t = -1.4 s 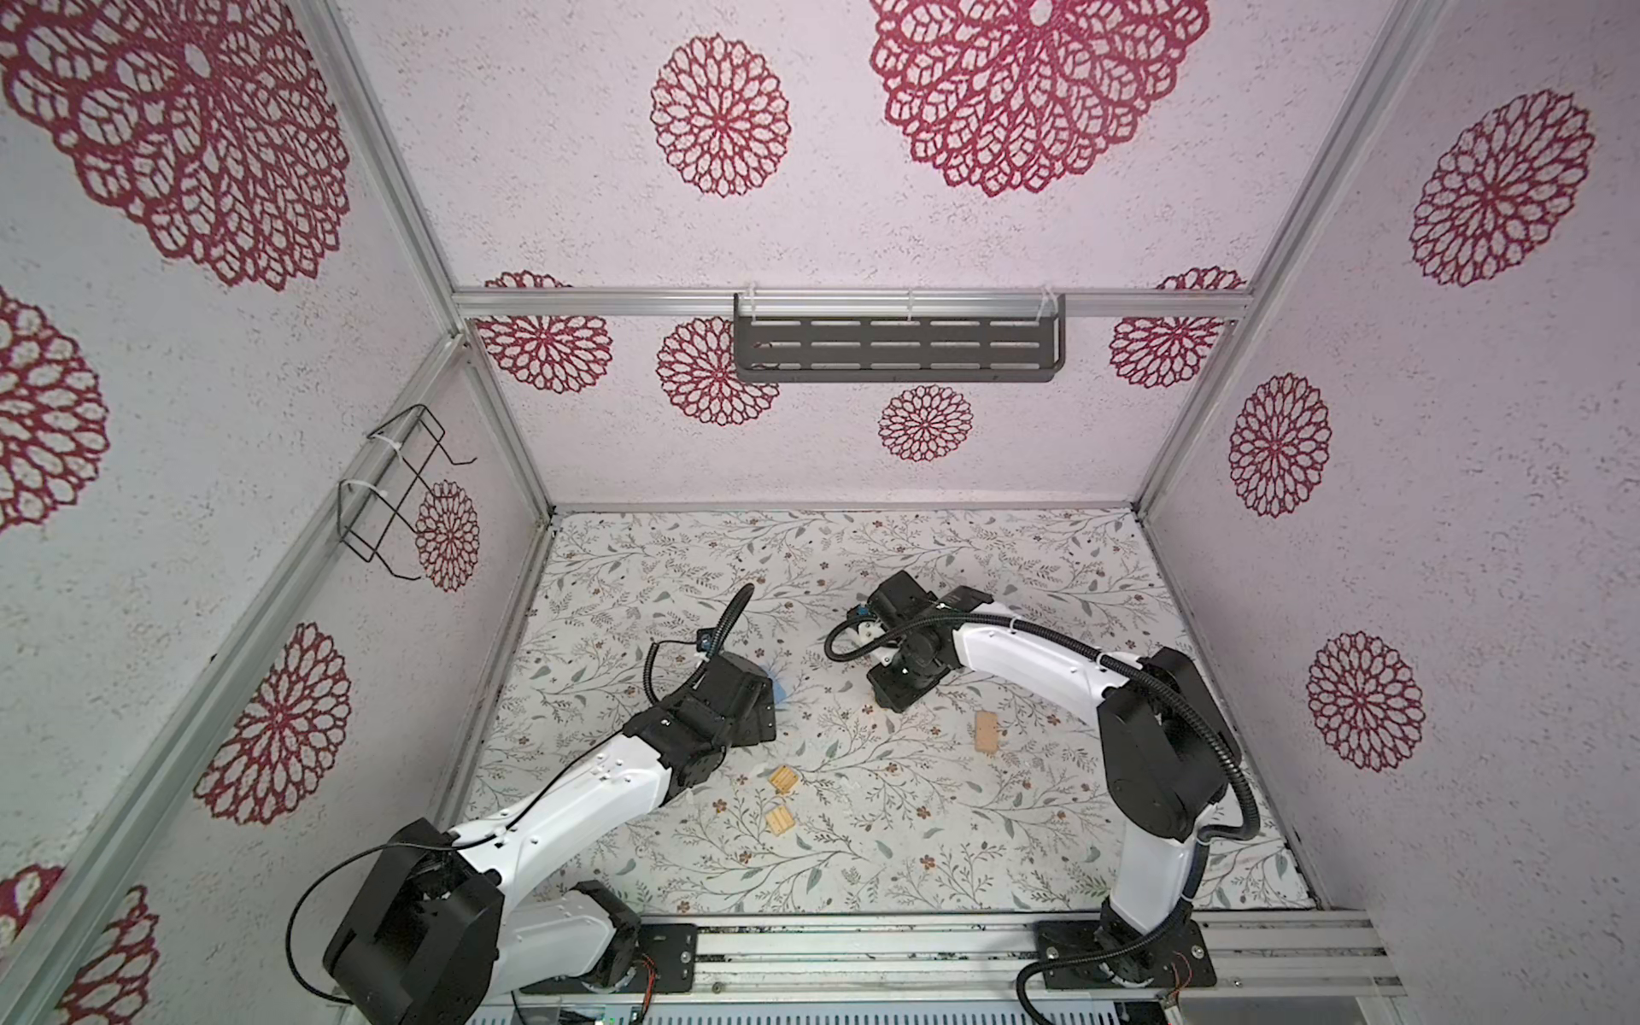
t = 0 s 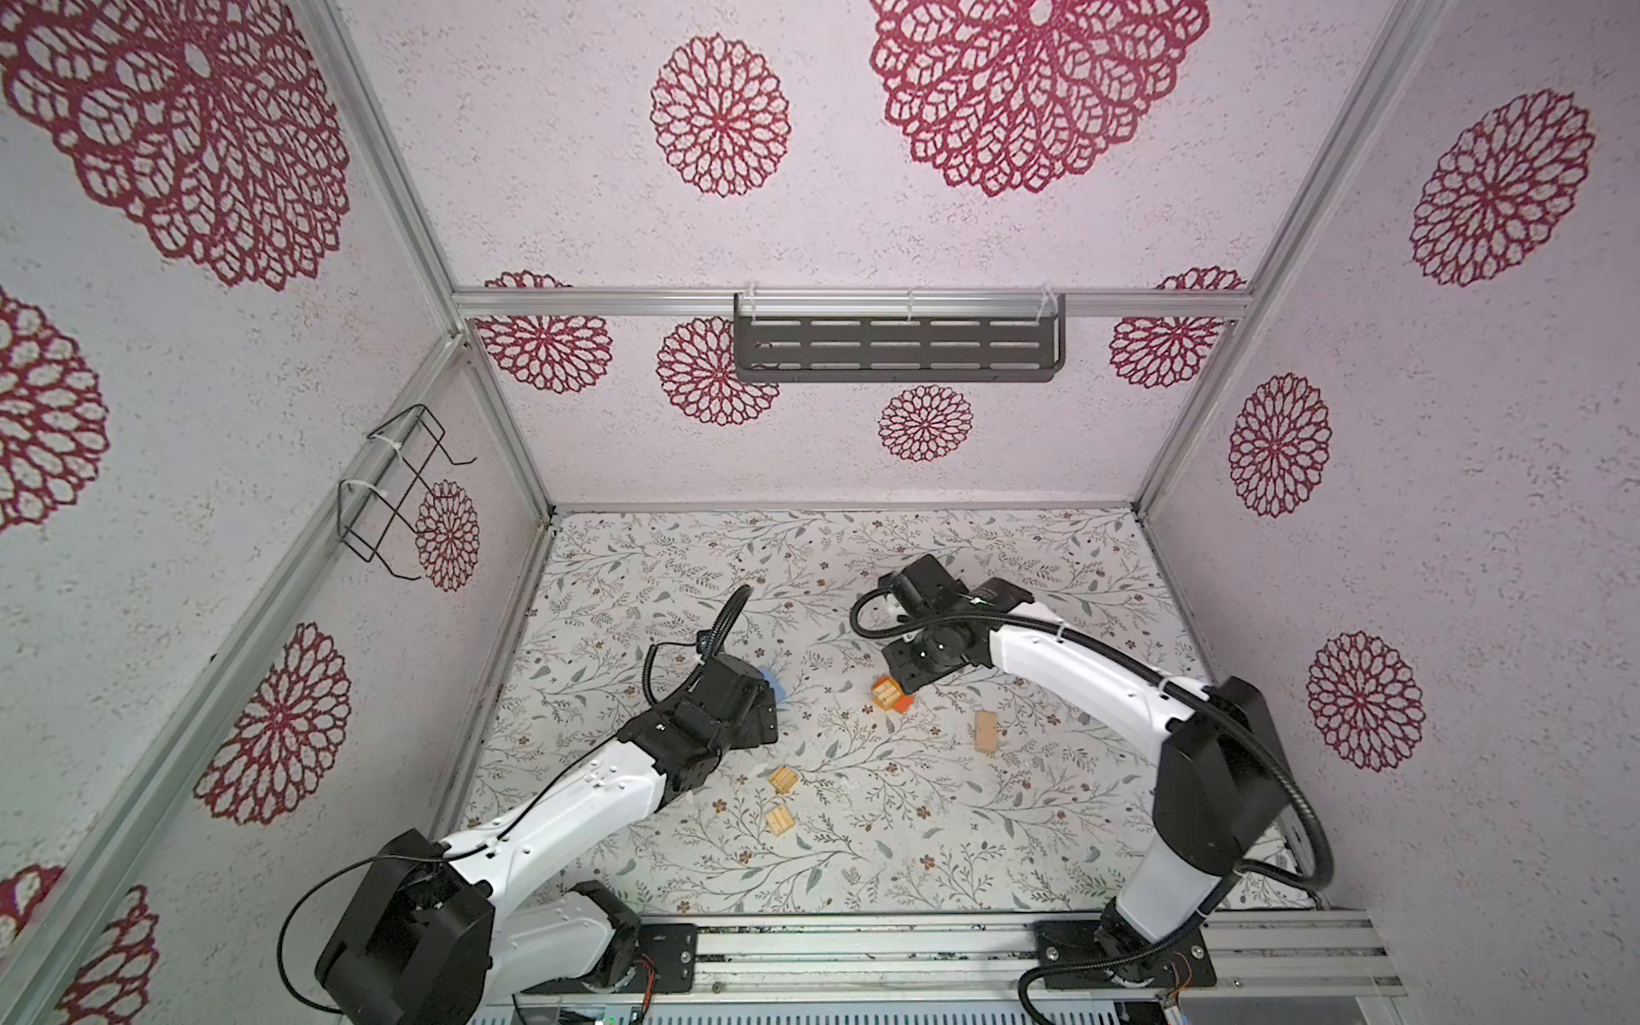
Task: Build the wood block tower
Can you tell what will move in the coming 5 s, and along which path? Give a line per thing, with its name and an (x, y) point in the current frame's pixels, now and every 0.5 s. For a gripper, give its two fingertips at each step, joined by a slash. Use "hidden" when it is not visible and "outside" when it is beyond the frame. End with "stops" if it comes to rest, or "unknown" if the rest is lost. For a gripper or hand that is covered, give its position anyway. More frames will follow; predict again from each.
robot's left gripper: (700, 710)/(766, 704) (729, 695)/(794, 692) (733, 706)/(798, 703) (732, 707)/(796, 704) (720, 705)/(784, 697) (654, 722)/(716, 693) (614, 762)/(672, 720) stops
robot's right gripper: (894, 675)/(926, 660) (989, 700)/(1020, 702) (978, 725)/(1005, 729) (974, 725)/(1000, 729) (967, 711)/(995, 712) (833, 687)/(863, 677) (766, 734)/(793, 718) (763, 765)/(792, 745) (769, 779)/(795, 759) (772, 781)/(799, 760) (782, 782)/(801, 768)

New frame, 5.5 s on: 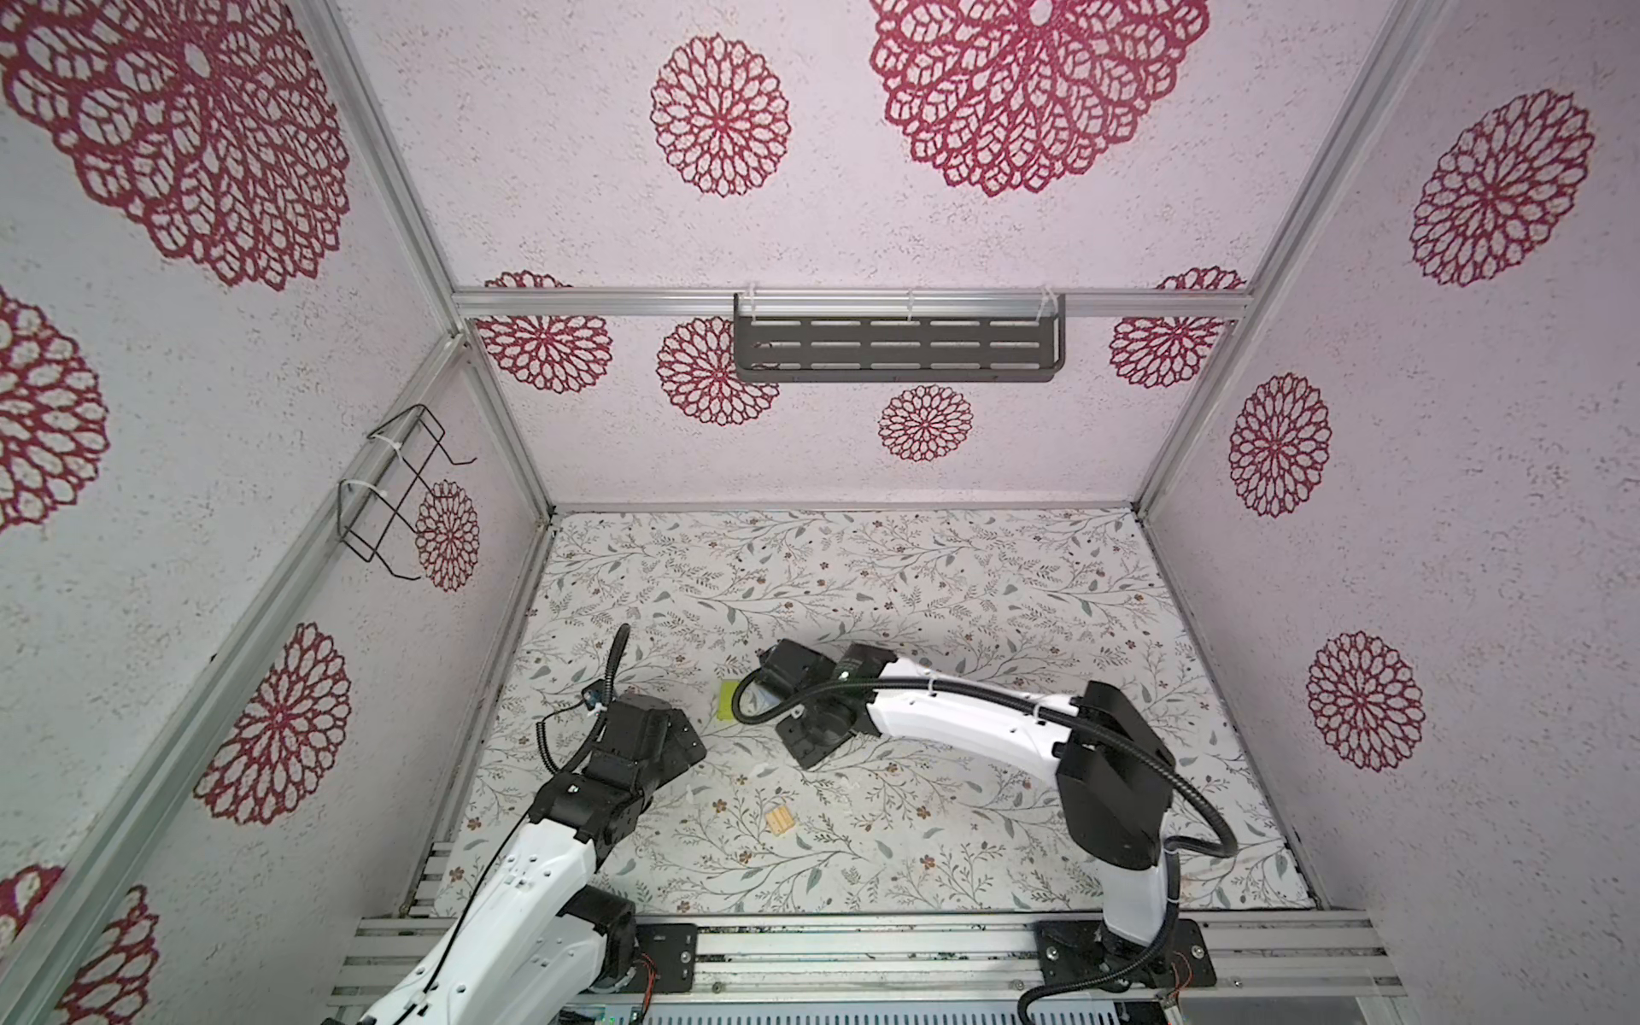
robot's left gripper: (630, 766)/(688, 729) (651, 741)/(708, 707) (663, 729)/(719, 697) stops
robot's right gripper: (802, 743)/(819, 731) (894, 666)/(911, 656) (901, 669)/(918, 658) (896, 676)/(913, 665) (893, 677)/(911, 666) (893, 682)/(911, 670) (895, 674)/(915, 662) (892, 644)/(918, 632) (879, 645)/(909, 634) (878, 650)/(914, 643) (870, 657)/(908, 648)

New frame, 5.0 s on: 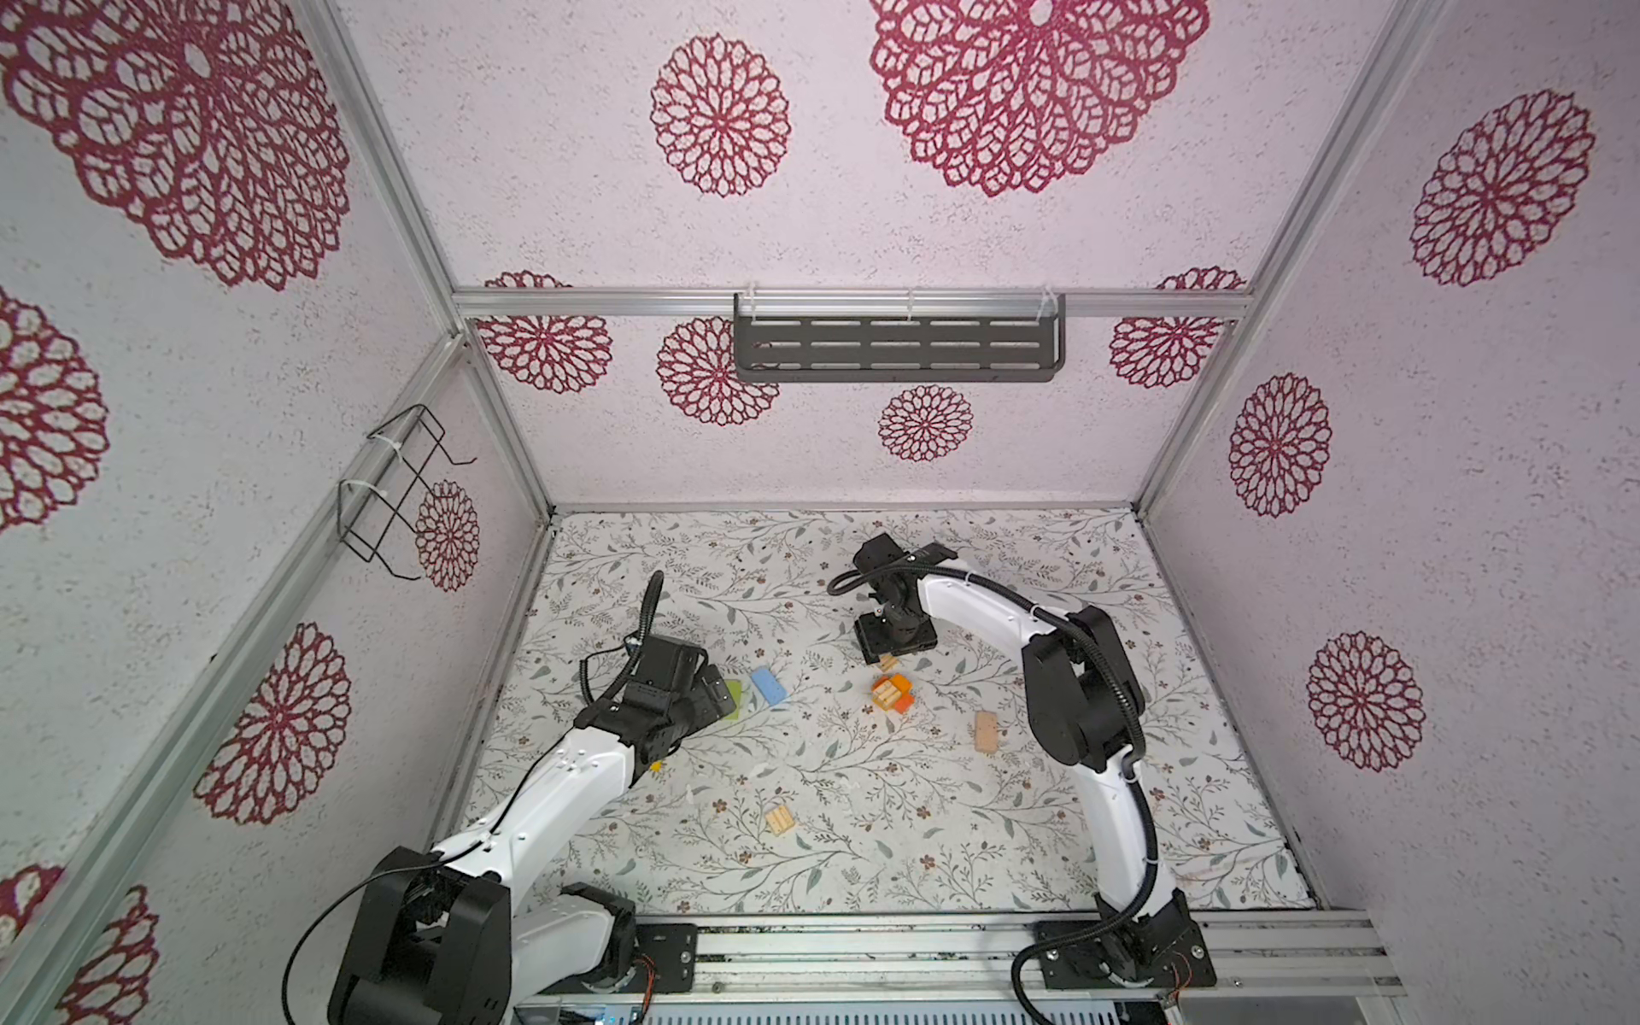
robot's right gripper: (870, 657)/(908, 648) (874, 662)/(909, 652) (880, 650)/(898, 644) (875, 649)/(907, 639) (875, 655)/(904, 647) (879, 655)/(895, 651) (888, 646)/(905, 641) (901, 638)/(919, 632) (901, 678)/(917, 670) stops

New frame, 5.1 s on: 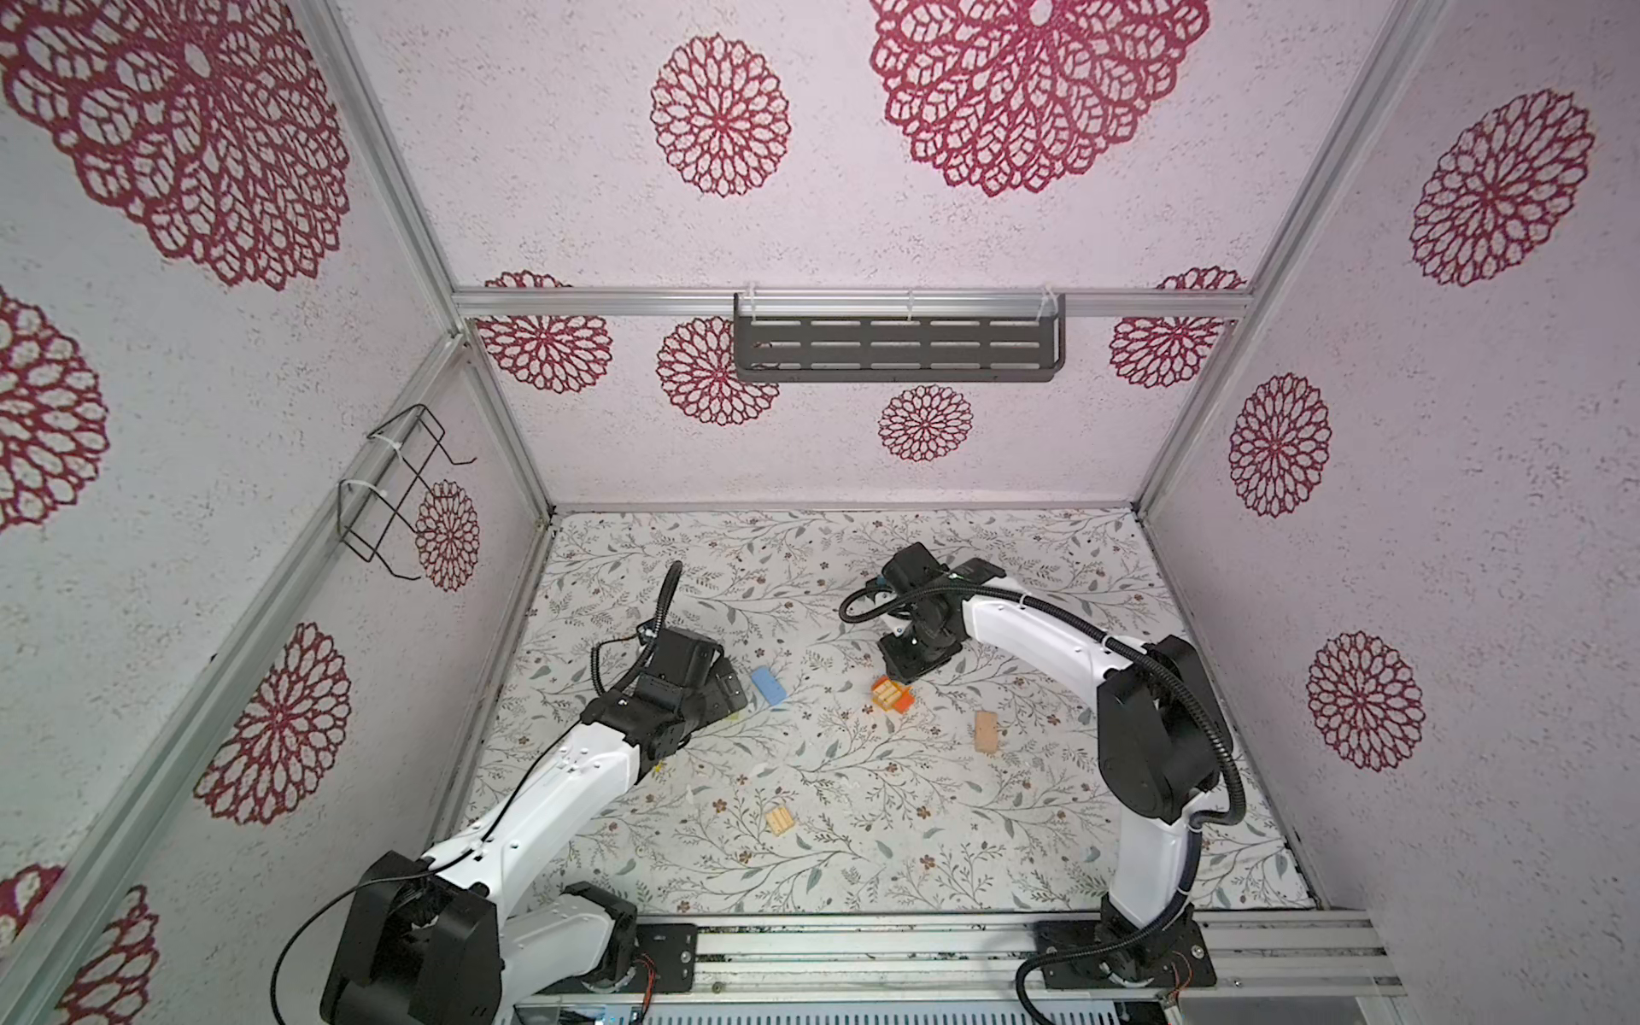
robot's right gripper: (891, 676)/(907, 667) (891, 680)/(908, 671) (889, 679)/(908, 669) (892, 676)/(912, 666) (951, 700)/(980, 692) (949, 709)/(978, 702) (948, 709)/(973, 702) (948, 709)/(971, 703) (944, 695)/(962, 690) (914, 664)/(931, 658) (897, 678)/(913, 670)

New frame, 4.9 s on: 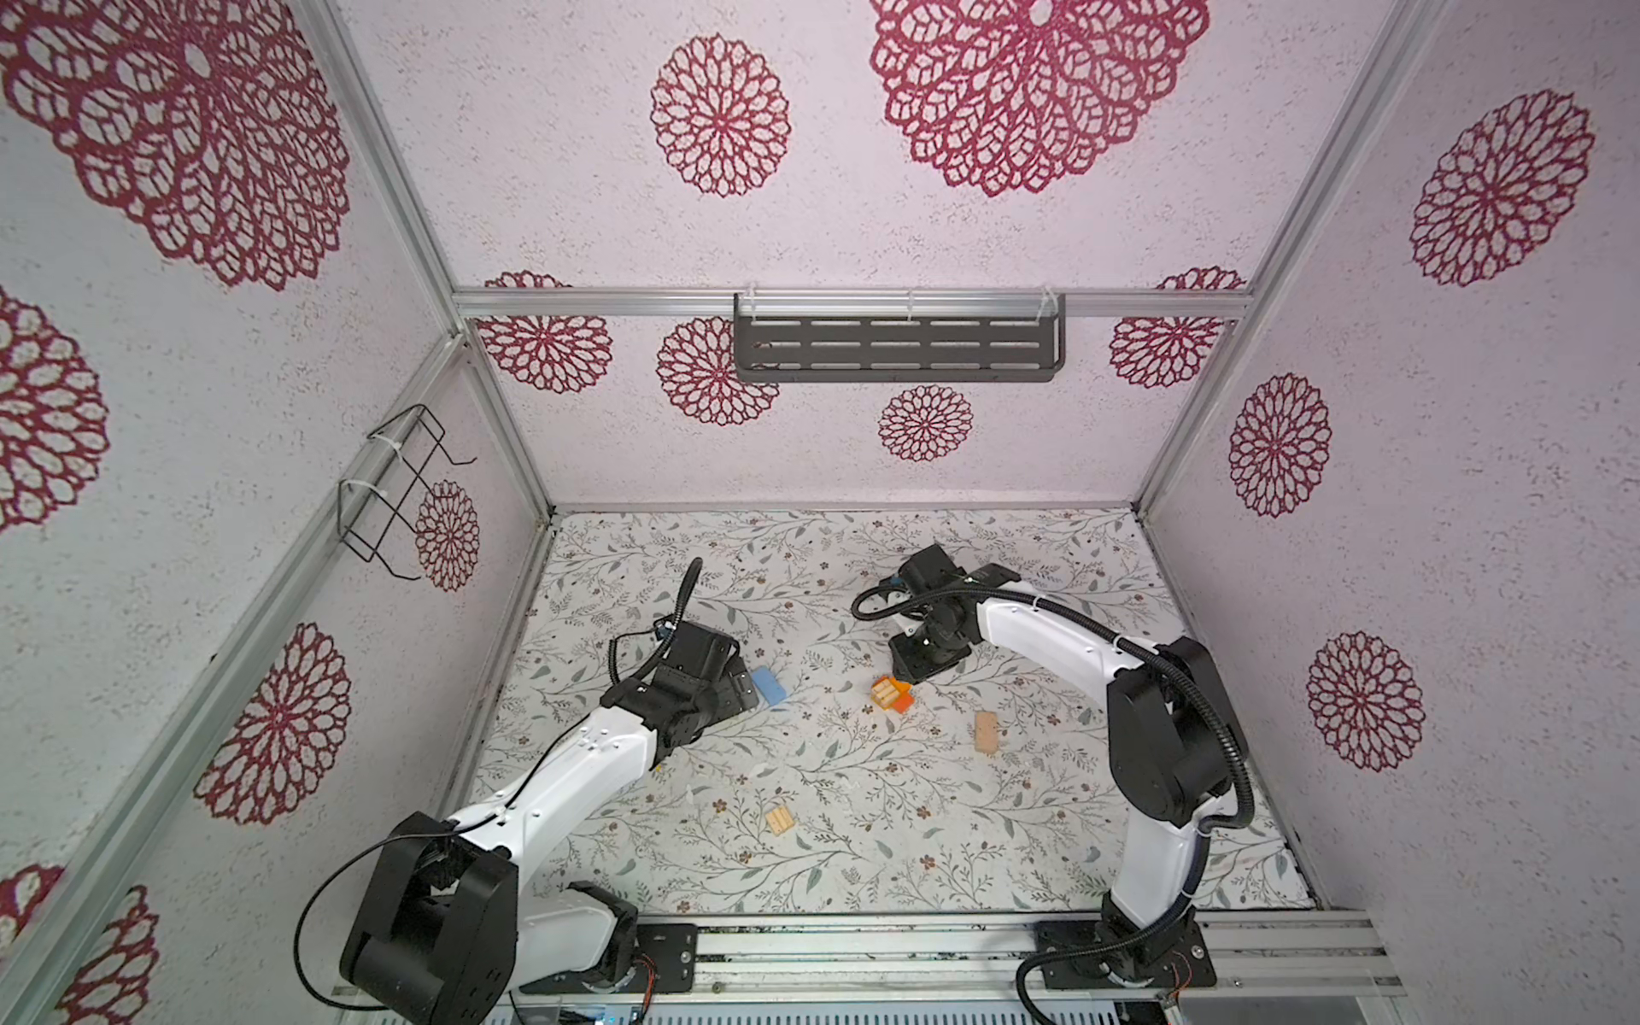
robot's left gripper: (683, 710)/(744, 684) (683, 711)/(744, 685) (684, 711)/(744, 685) (684, 712)/(745, 686) (684, 712)/(745, 686) (684, 712)/(745, 686) (720, 706)/(752, 696) (796, 700)/(799, 699) (846, 702)/(849, 702) (863, 707)/(865, 707) (866, 710)/(868, 710)
robot's right gripper: (897, 675)/(914, 668) (896, 681)/(913, 673) (895, 682)/(912, 674) (893, 686)/(911, 676) (893, 686)/(913, 675) (893, 686)/(915, 674) (894, 667)/(920, 654) (932, 656)/(940, 655) (920, 657)/(927, 657) stops

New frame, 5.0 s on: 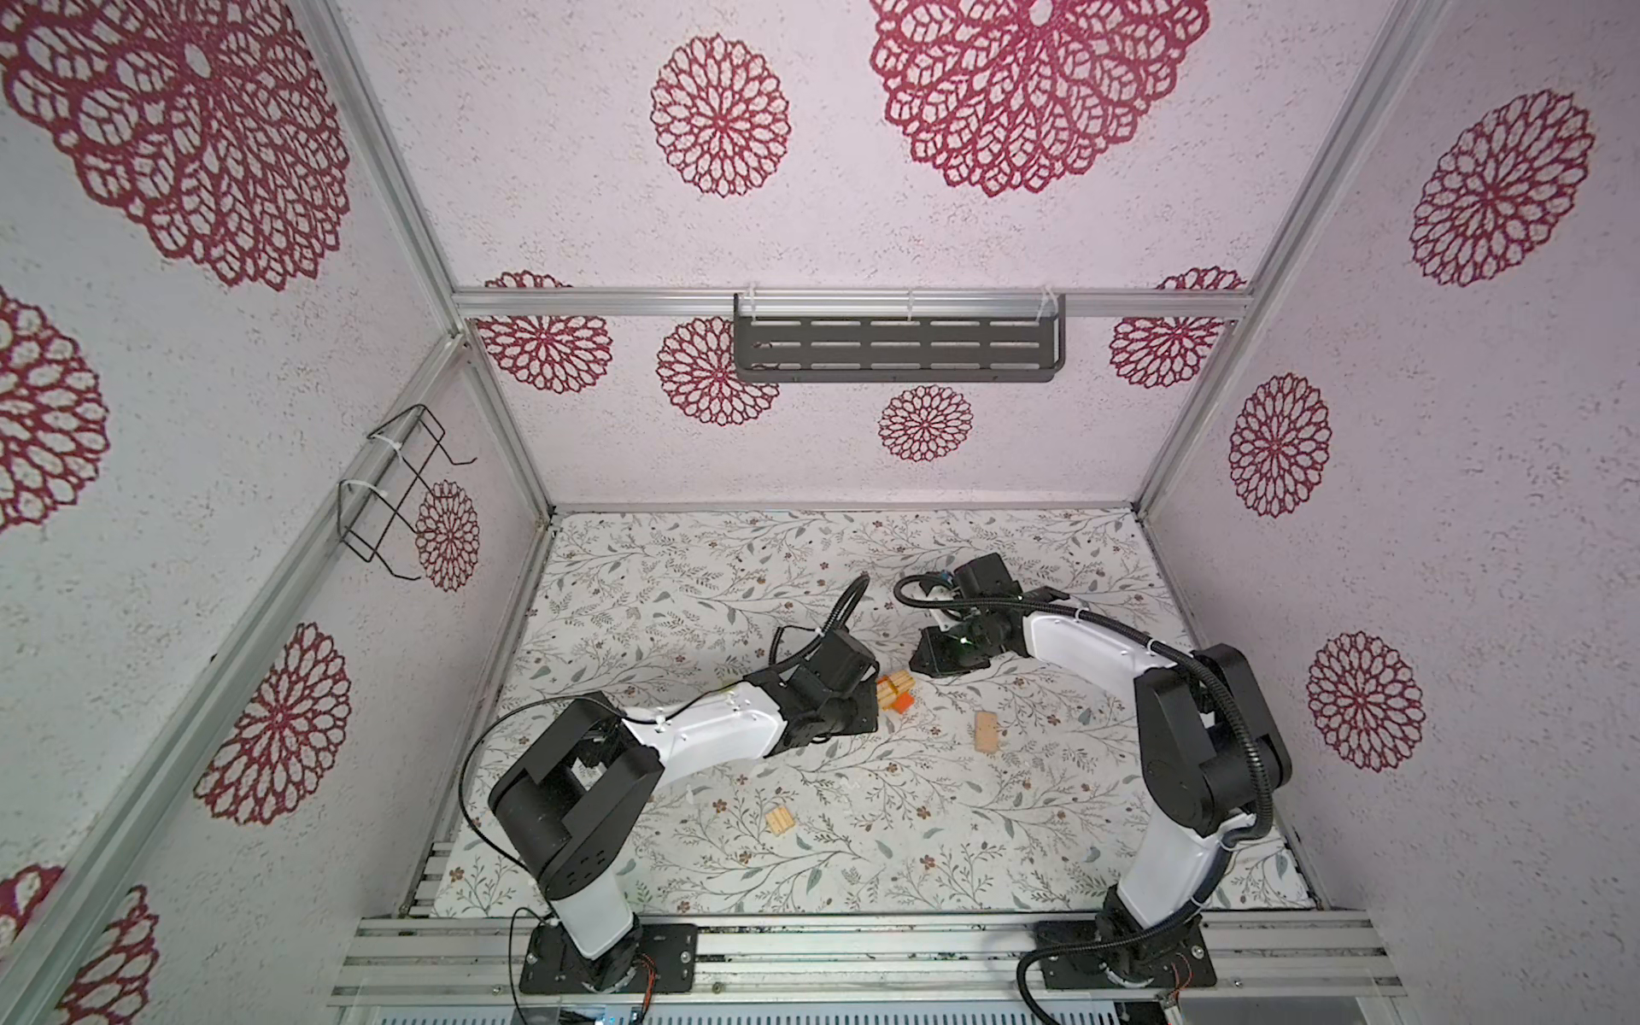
robot's left gripper: (866, 710)/(868, 710) (867, 711)/(869, 710) (874, 703)/(876, 703) (872, 704)/(874, 704) (868, 702)/(870, 702) (870, 703)/(872, 702) (870, 704)/(872, 704) (873, 702)/(875, 702) (875, 699)/(877, 699) (869, 696)/(872, 696) (776, 658)/(832, 649)
robot's right gripper: (911, 666)/(918, 665) (911, 668)/(918, 668) (911, 669)/(917, 668) (909, 669)/(916, 669) (909, 669)/(916, 669) (909, 669)/(916, 669) (909, 670)/(916, 669) (909, 670)/(915, 669) (909, 670)/(915, 669) (913, 664)/(922, 663) (929, 643)/(945, 640)

